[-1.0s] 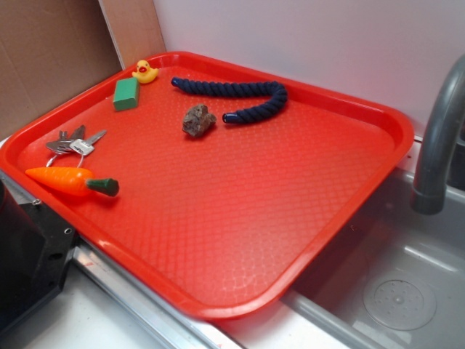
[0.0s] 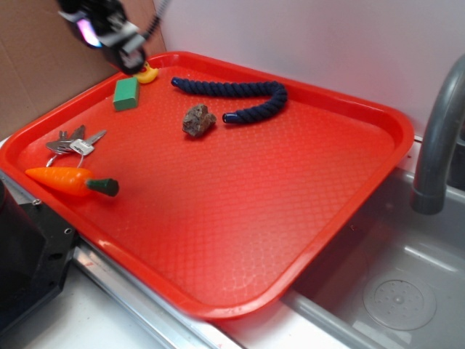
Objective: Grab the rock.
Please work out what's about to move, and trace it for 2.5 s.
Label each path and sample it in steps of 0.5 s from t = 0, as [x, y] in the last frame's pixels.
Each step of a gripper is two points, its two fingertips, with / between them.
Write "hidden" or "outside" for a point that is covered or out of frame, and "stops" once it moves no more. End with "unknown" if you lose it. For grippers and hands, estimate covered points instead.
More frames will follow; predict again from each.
robot's right gripper: [104, 31]/[134, 47] [168, 78]/[197, 98] [187, 100]/[213, 119] [207, 117]/[229, 136] [197, 115]/[216, 130] [80, 37]/[112, 42]

